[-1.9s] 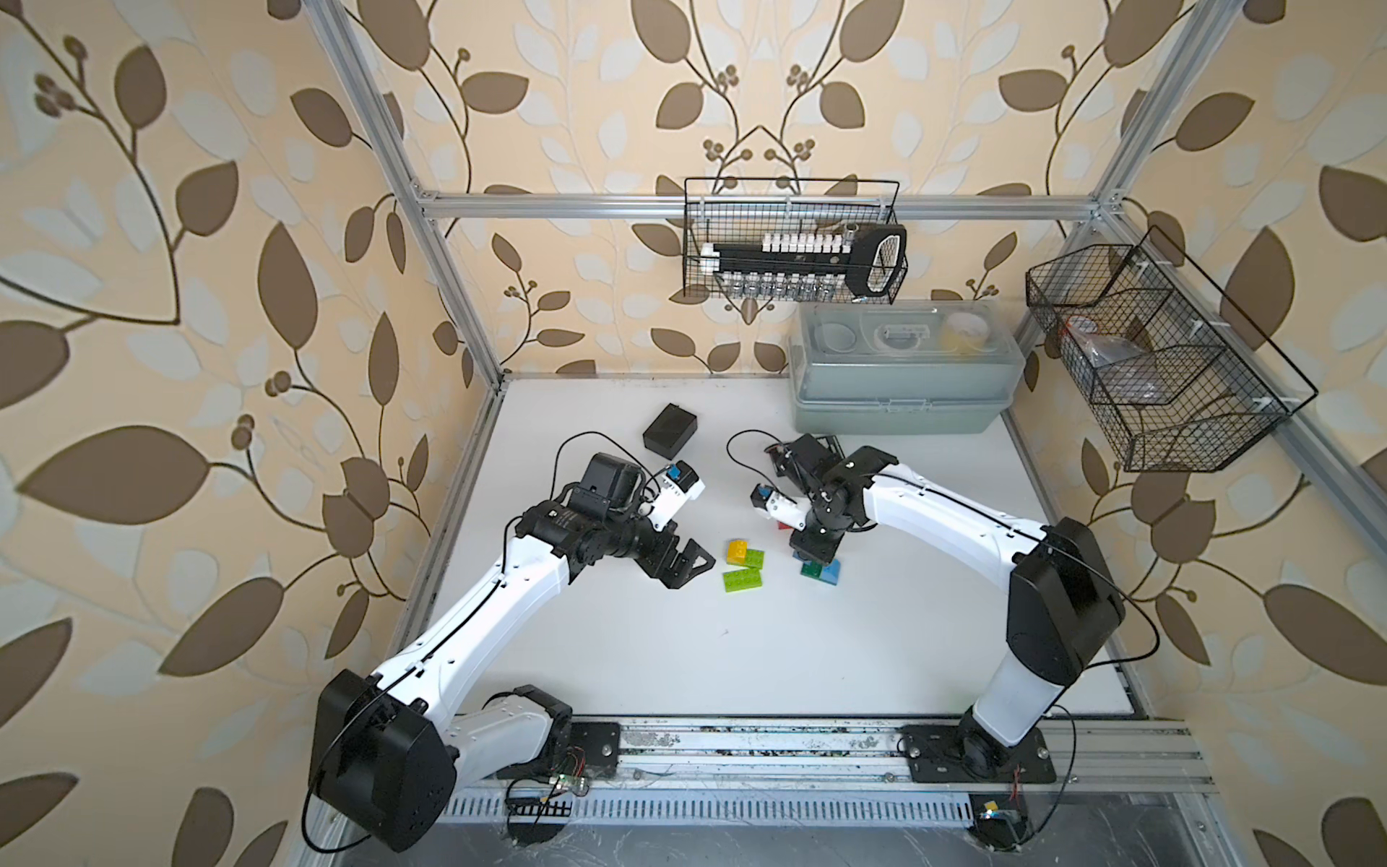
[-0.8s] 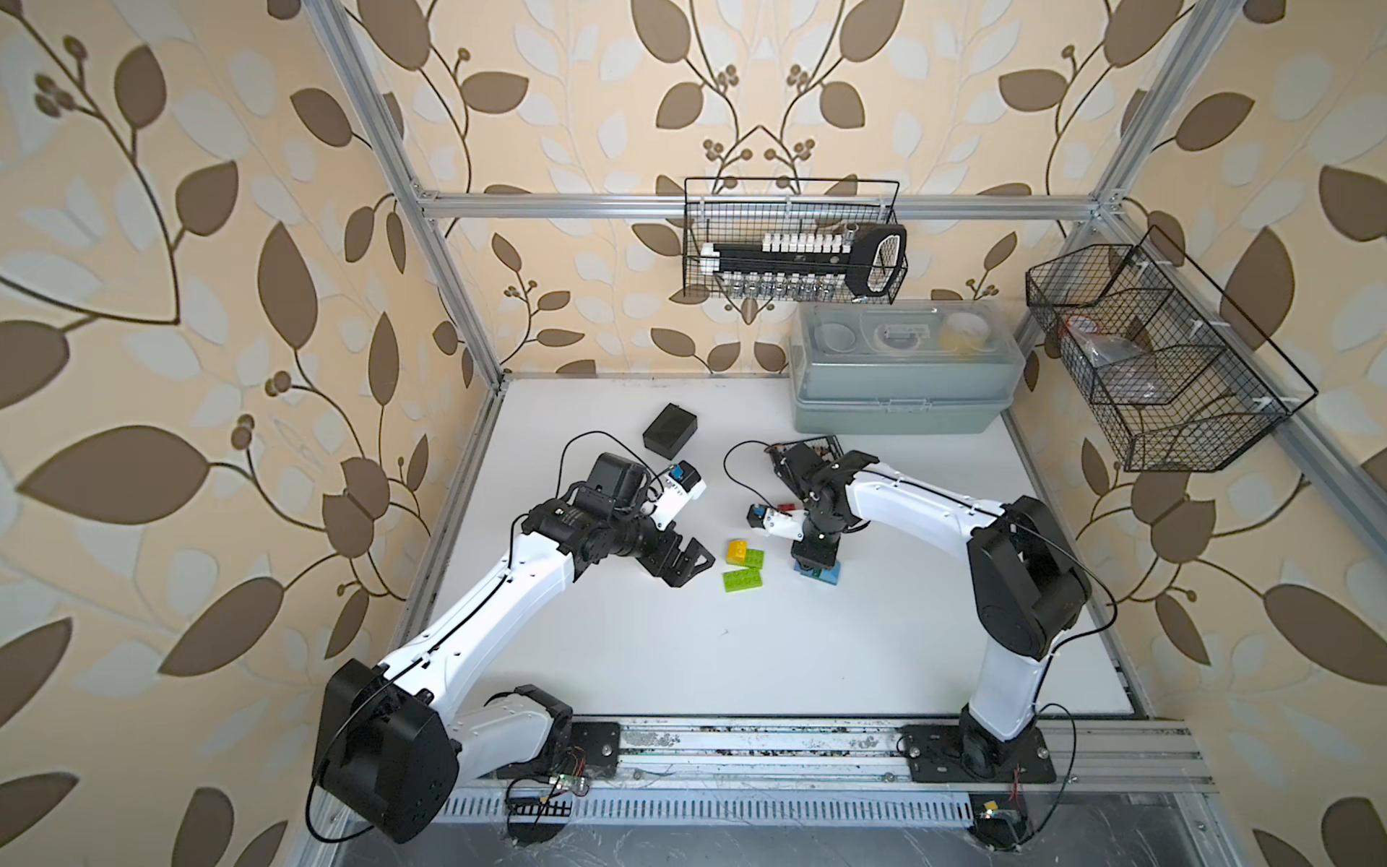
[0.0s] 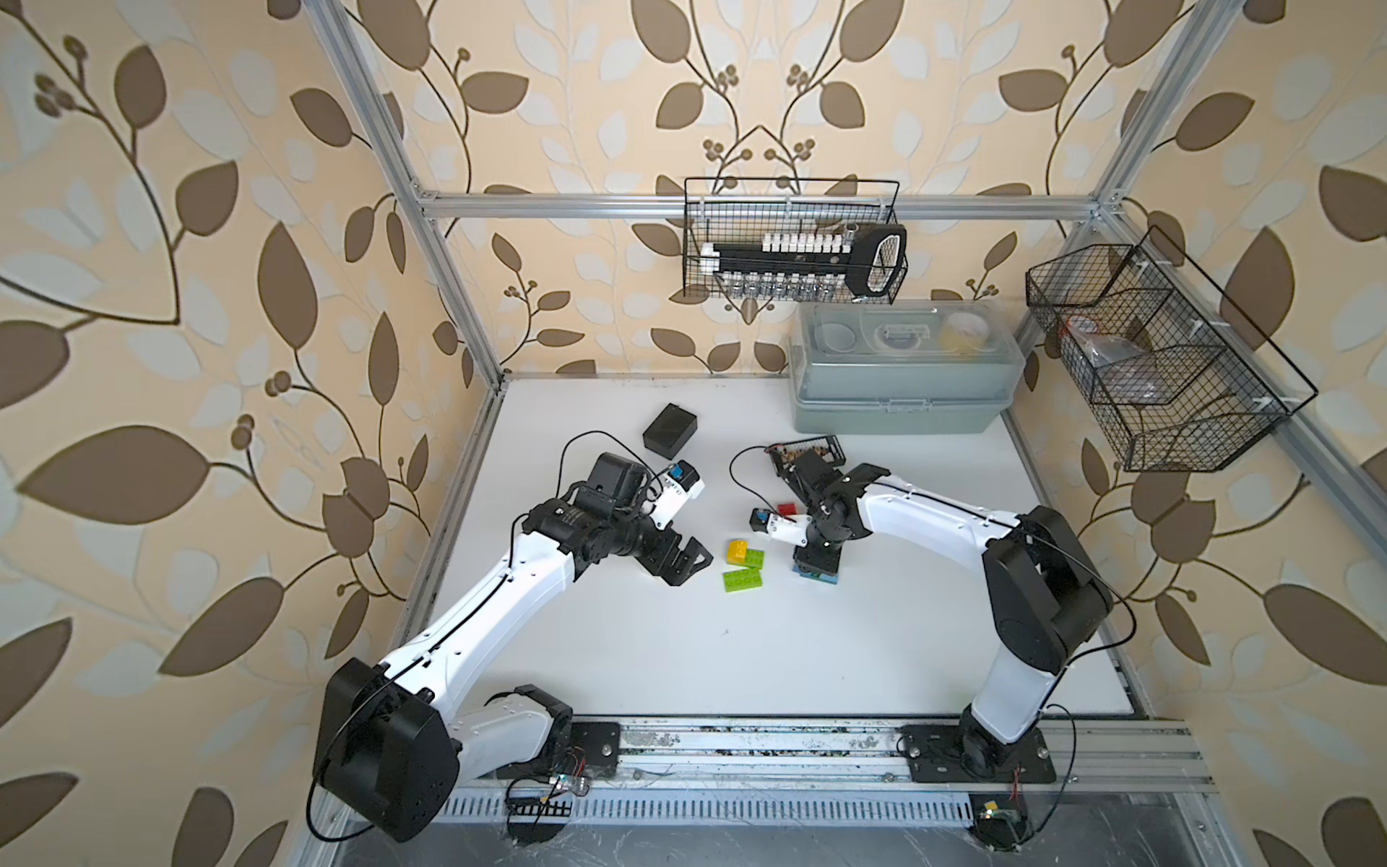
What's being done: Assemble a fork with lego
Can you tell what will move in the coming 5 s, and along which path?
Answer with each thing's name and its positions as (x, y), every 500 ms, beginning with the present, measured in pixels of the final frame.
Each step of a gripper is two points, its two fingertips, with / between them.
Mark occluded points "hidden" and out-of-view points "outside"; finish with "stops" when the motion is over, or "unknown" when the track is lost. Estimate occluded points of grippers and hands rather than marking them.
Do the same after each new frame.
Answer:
light blue and green lego piece: (819, 572) (817, 572) (815, 574) (804, 567) (791, 567) (783, 565) (778, 564) stops
dark blue lego brick: (806, 566) (804, 566) (801, 567) (789, 561) (775, 561) (766, 560) (761, 557) stops
robot's left gripper: (671, 527)/(710, 560) (670, 526)/(709, 560) (670, 526)/(709, 559) (668, 525)/(707, 559) (664, 525)/(704, 560) (656, 529)/(697, 565) (653, 530)/(694, 565) (646, 534)/(688, 568) (646, 535)/(688, 569) (645, 531)/(687, 566) (638, 537)/(680, 575)
robot's right gripper: (804, 569)/(807, 555) (802, 569)/(805, 555) (797, 570)/(800, 556) (792, 566)/(795, 552) (772, 562)/(774, 548) (765, 559)/(767, 545) (762, 559)/(764, 545) (754, 559)/(756, 545) (759, 554)/(760, 540) (759, 551)/(760, 536) (749, 569)/(747, 554)

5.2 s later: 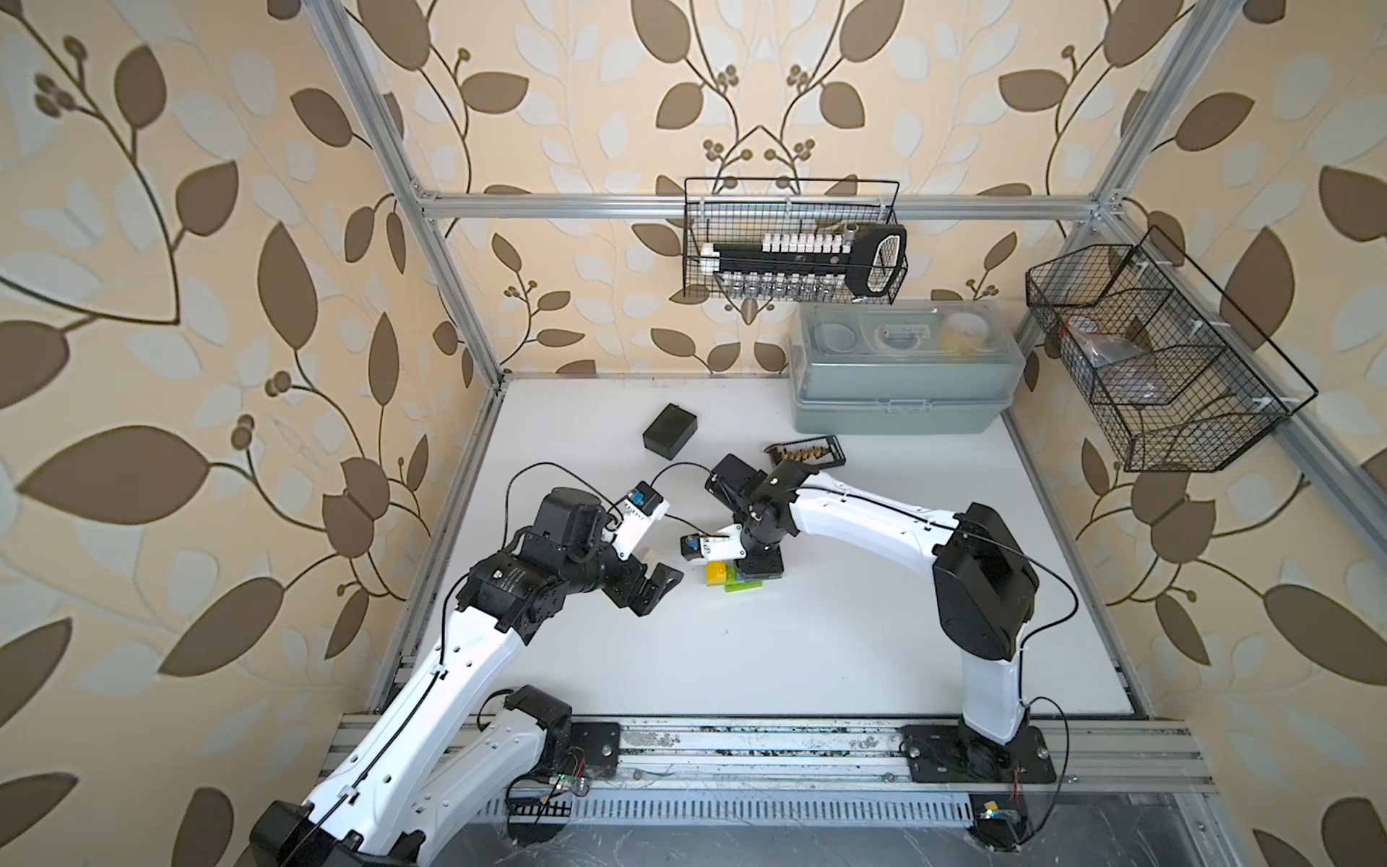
robot's left gripper: (637, 538)/(679, 576) (637, 540)/(679, 579) (637, 540)/(679, 579) (637, 541)/(680, 579) (639, 540)/(681, 578) (642, 539)/(683, 576) (644, 520)/(686, 560) (644, 505)/(688, 541) stops
robot's right gripper: (746, 574)/(743, 559) (747, 576)/(744, 561) (744, 578)/(742, 563) (744, 580)/(742, 565) (755, 563)/(755, 548) (760, 565)/(761, 545) (747, 547)/(756, 516) (763, 506)/(789, 478) (774, 512)/(805, 494) (777, 515)/(800, 505) (776, 512)/(799, 504)

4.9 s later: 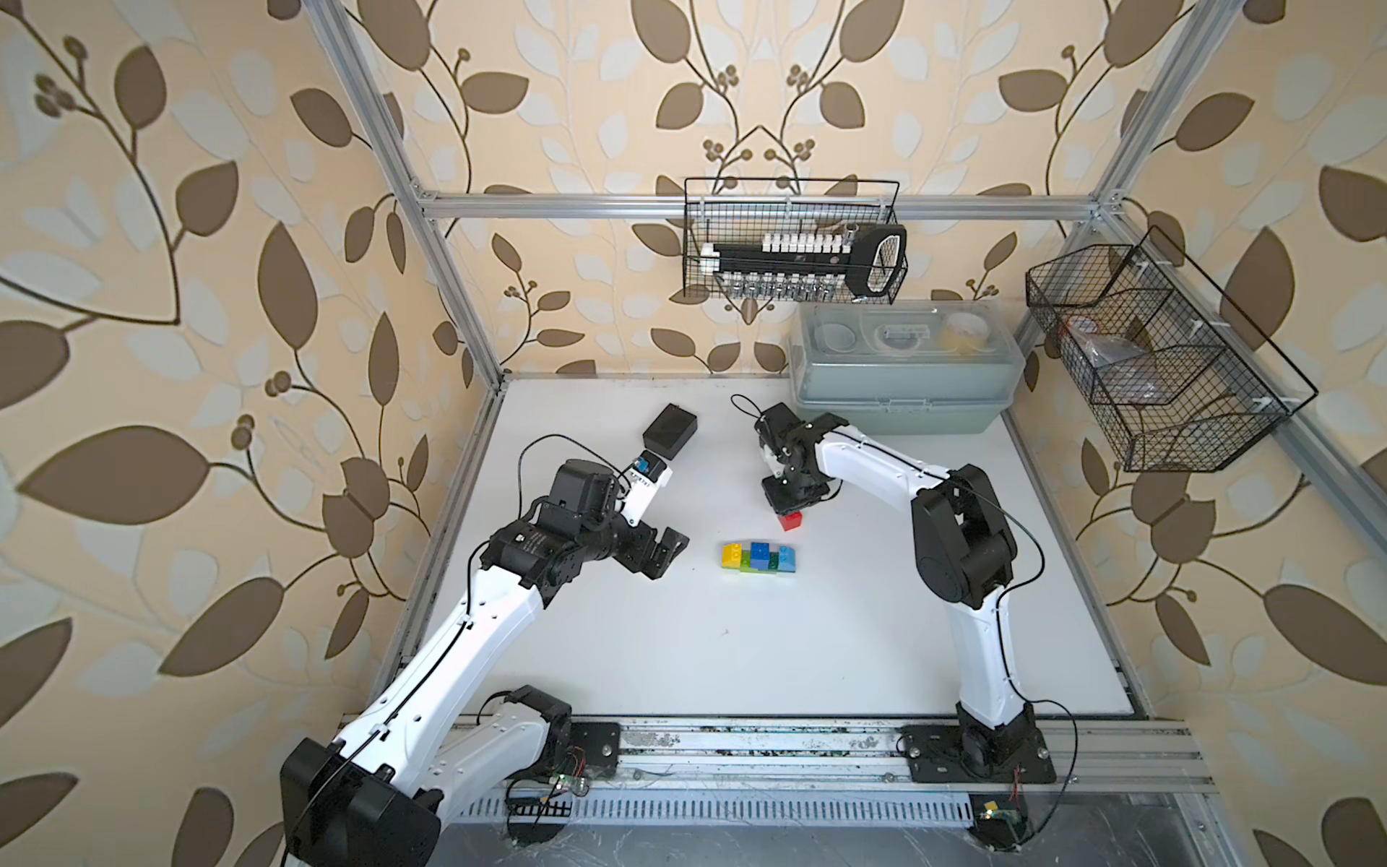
red lego brick: (791, 518) (789, 520) (789, 522) (752, 526) (732, 573) (722, 596) stops
robot's left gripper: (640, 510)/(686, 541) (637, 512)/(683, 543) (637, 512)/(683, 543) (606, 503)/(657, 526) (577, 502)/(633, 512) (562, 506)/(618, 509) (563, 507)/(619, 510) (564, 506)/(620, 509) (540, 489)/(597, 486) (516, 524)/(572, 508) (515, 531)/(572, 514)
robot's right gripper: (781, 510)/(794, 505) (777, 514)/(800, 506) (781, 514)/(794, 509) (745, 521)/(754, 509) (726, 577)/(730, 562) (715, 599)/(716, 583) (716, 603)/(718, 584) (715, 606)/(721, 578) (666, 569)/(681, 536) (646, 570)/(666, 541) (646, 575)/(665, 552)

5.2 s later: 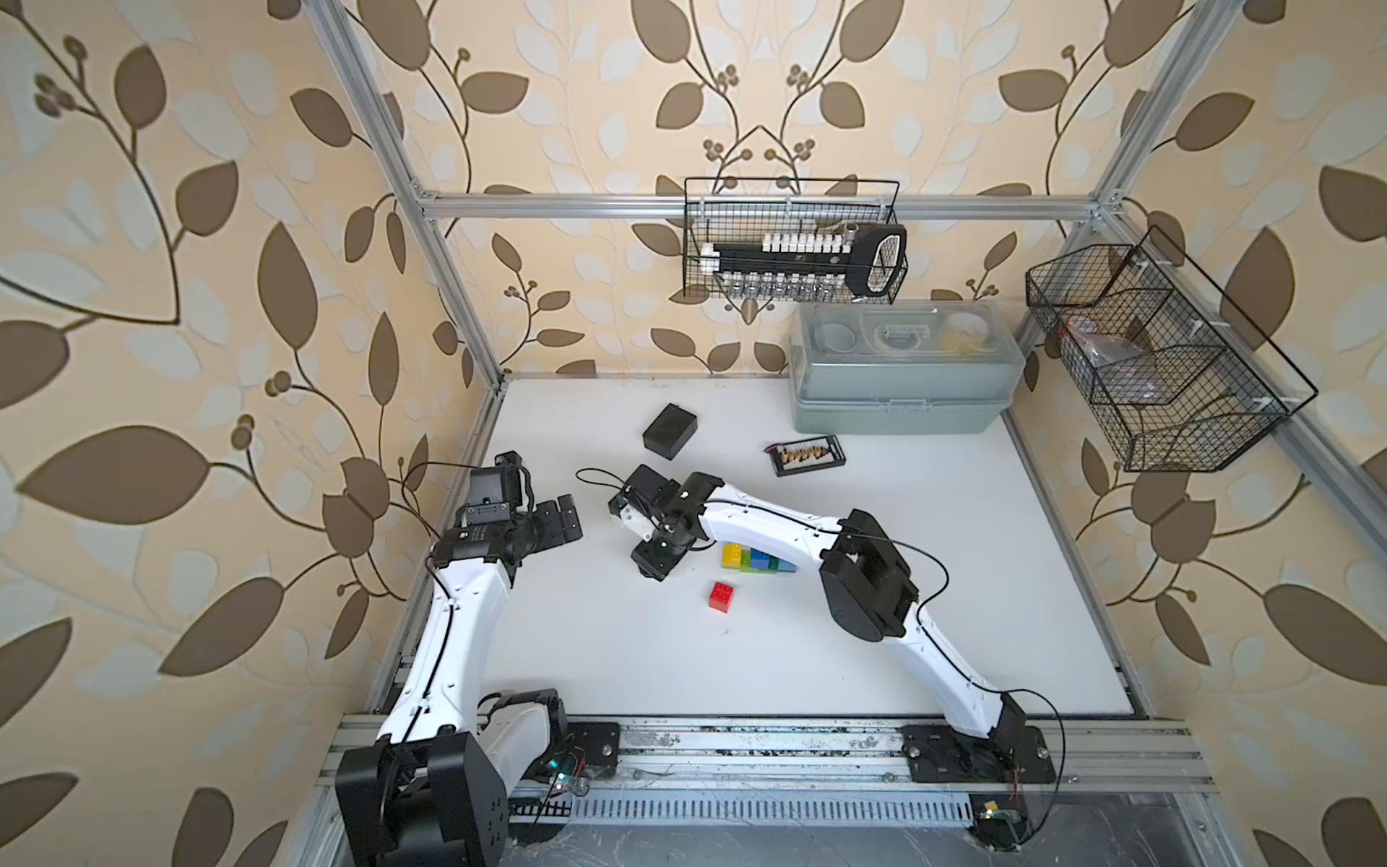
white lego brick: (652, 566) (654, 564) (668, 545) (700, 555) (723, 584) stops
robot's left gripper: (515, 533)/(572, 515) (516, 533)/(573, 515) (523, 511)/(581, 500) (574, 502)/(624, 504) (598, 517)/(645, 529) stops
robot's right gripper: (645, 572)/(663, 551) (647, 561)/(656, 551) (649, 536)/(658, 523) (691, 552)/(698, 537) (711, 581)/(717, 565) (714, 593)/(719, 577) (714, 598)/(720, 582) (714, 600)/(718, 584) (713, 595)/(718, 579) stops

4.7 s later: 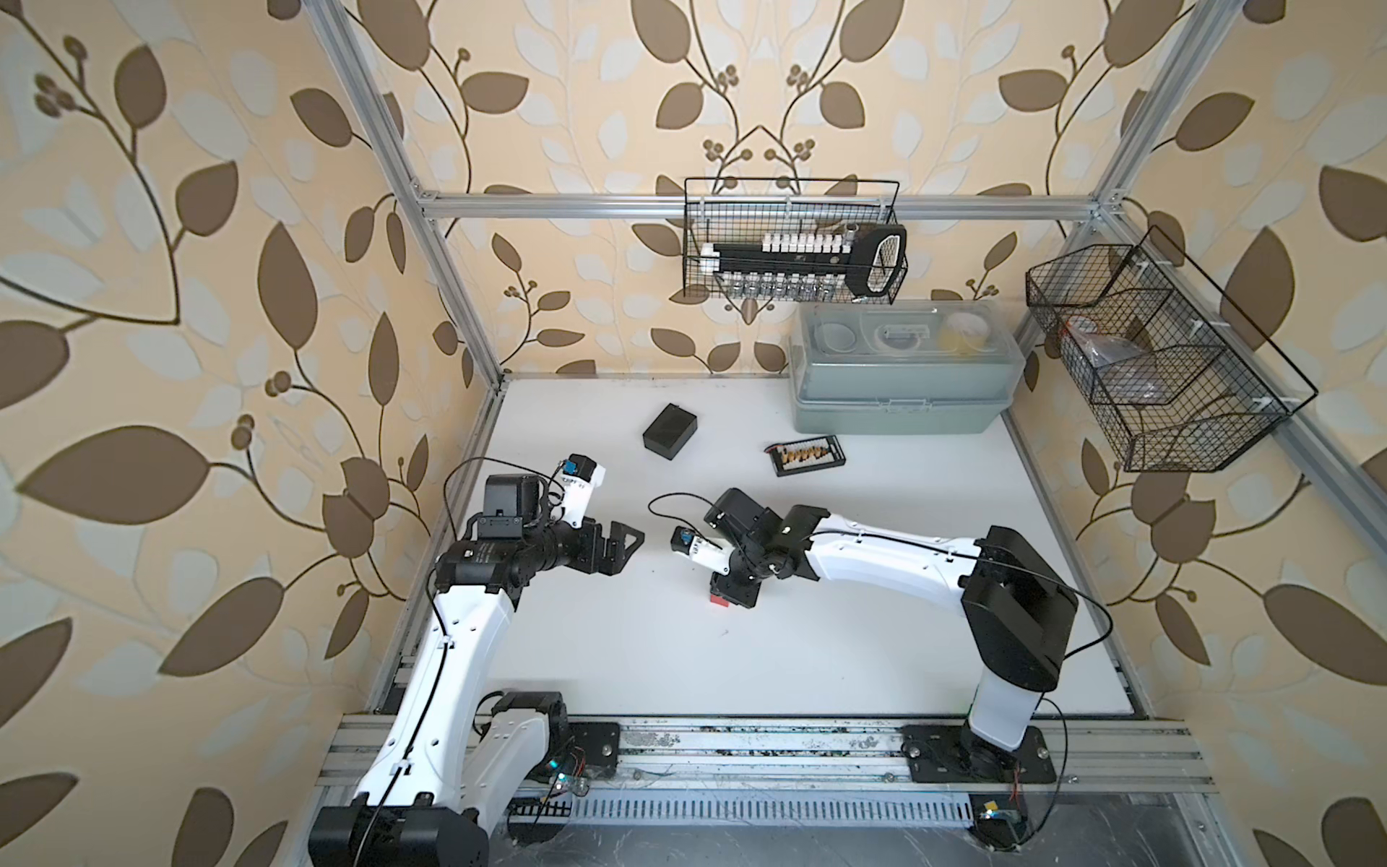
robot's left gripper: (595, 525)/(642, 538) (595, 526)/(642, 539) (595, 526)/(642, 539) (595, 526)/(642, 539) (595, 526)/(642, 539) (595, 525)/(642, 538) (617, 517)/(660, 539) stops
robot's right gripper: (716, 589)/(721, 574) (718, 589)/(722, 574) (715, 590)/(717, 574) (714, 590)/(715, 574) (719, 599)/(723, 577) (723, 601)/(730, 567) (749, 562)/(754, 523) (764, 568)/(764, 530) (758, 567)/(759, 536) stops

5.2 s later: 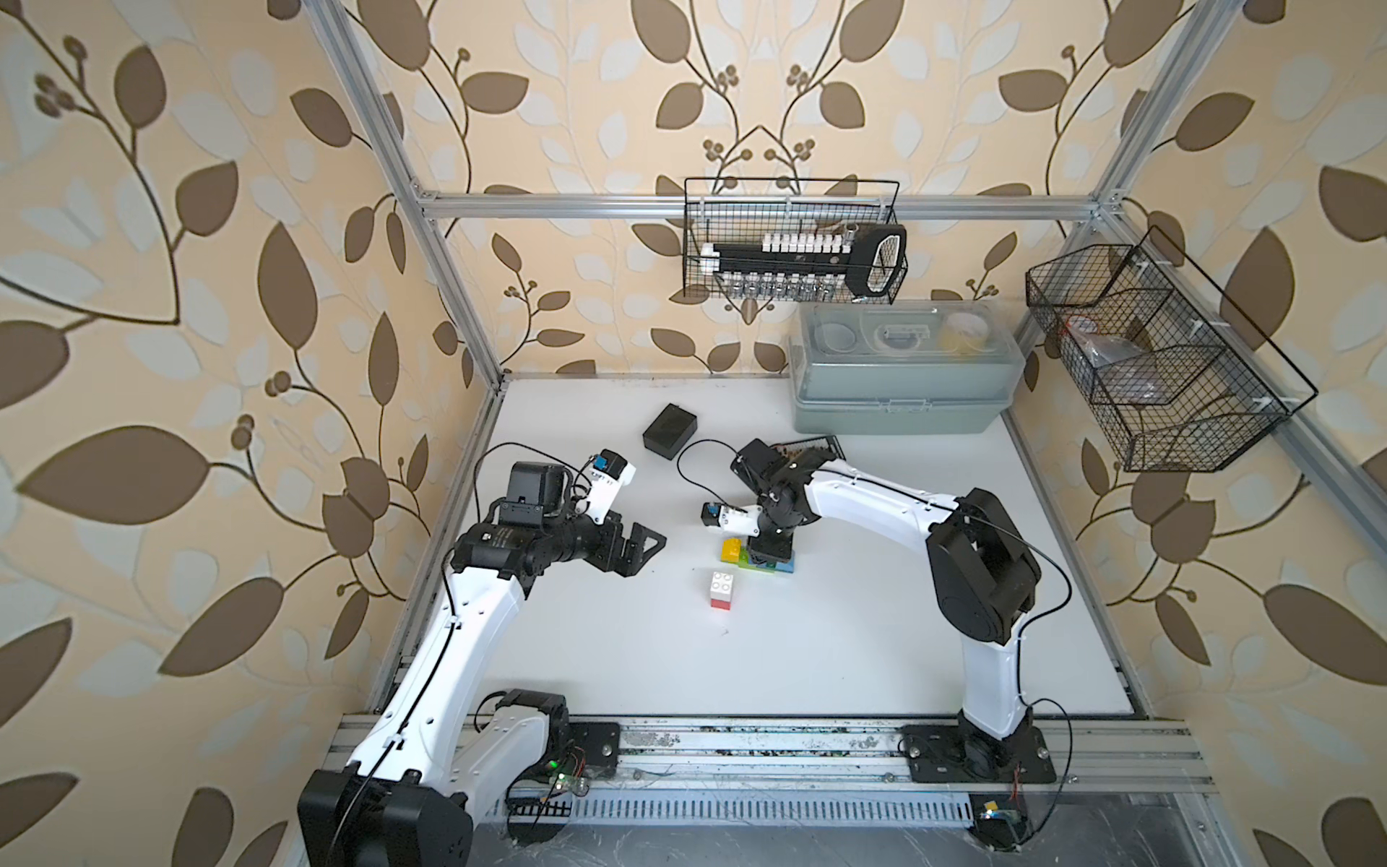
light blue and green lego piece: (776, 561) (774, 543) (769, 531) (761, 549) (752, 577) stops
dark blue lego brick: (756, 555) (755, 532) (750, 518) (739, 537) (726, 568) stops
yellow and lime lego piece: (739, 553) (736, 527) (730, 509) (718, 529) (705, 563) stops
long lime lego brick: (756, 564) (752, 541) (746, 526) (736, 546) (726, 577) stops
robot's left gripper: (621, 520)/(664, 542) (612, 496)/(659, 516) (609, 483)/(657, 501) (604, 500)/(654, 517) (597, 522)/(648, 538) stops
robot's right gripper: (756, 560)/(758, 545) (753, 535)/(757, 520) (751, 513)/(758, 497) (735, 545)/(741, 528) (721, 580)/(725, 562) stops

